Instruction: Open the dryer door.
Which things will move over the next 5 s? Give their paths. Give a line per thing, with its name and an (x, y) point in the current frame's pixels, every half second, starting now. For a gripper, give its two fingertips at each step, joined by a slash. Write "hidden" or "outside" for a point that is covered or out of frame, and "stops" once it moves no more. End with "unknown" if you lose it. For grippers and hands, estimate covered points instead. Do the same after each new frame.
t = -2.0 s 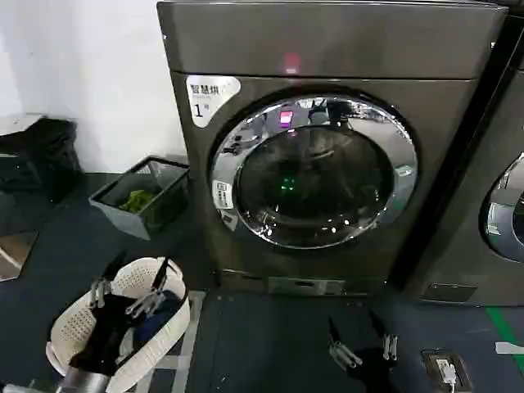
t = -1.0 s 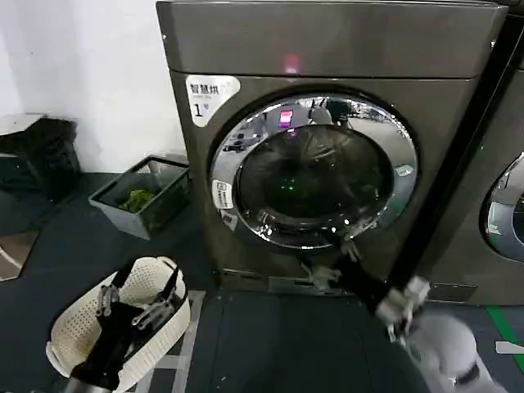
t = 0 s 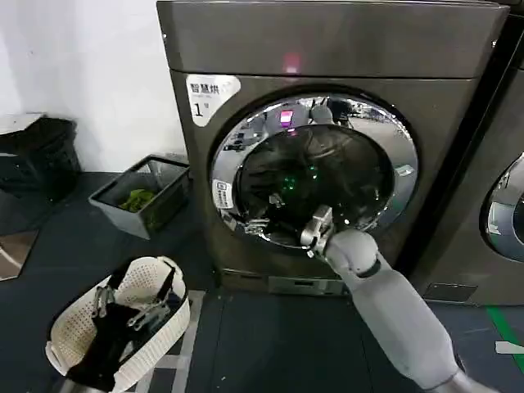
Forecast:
round chrome and glass dryer door: (314, 172) (314, 173) (313, 180) (313, 192) (319, 210) (328, 225) (360, 239) (407, 254) (454, 270) (467, 262) (481, 254)
robot's left gripper: (133, 269)/(172, 277) (136, 271)/(175, 280) (119, 260)/(156, 265) (121, 234)/(154, 242) (141, 219)/(167, 229) (215, 230)/(234, 242) (277, 230)/(296, 247) (324, 243)/(343, 269) (378, 259)/(399, 291) (427, 267)/(451, 303) (460, 265)/(488, 303)
robot's right gripper: (226, 216)/(245, 196) (211, 217)/(229, 197) (215, 240)/(229, 215) (229, 276)/(236, 244) (248, 321)/(250, 281) (292, 353)/(285, 307) (385, 296)/(392, 264) outside outside stops

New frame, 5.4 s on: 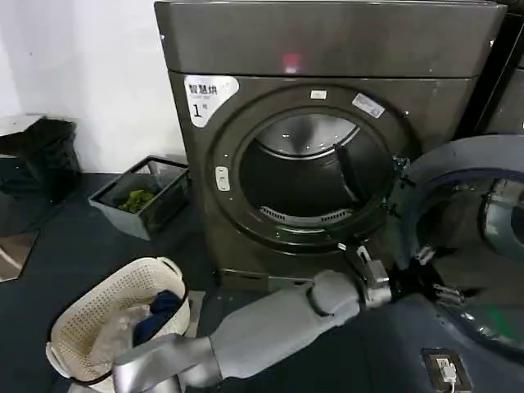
round chrome and glass dryer door: (492, 248) (500, 228) stops
robot's left gripper: (480, 265)/(509, 304) (440, 242)/(465, 274) (453, 237)/(482, 270) (429, 229)/(461, 267) (324, 245)/(345, 281) (235, 284)/(248, 320) (140, 313)/(148, 348) (87, 314)/(89, 349) (73, 309)/(76, 343) (72, 307)/(74, 341) (73, 311)/(74, 345)

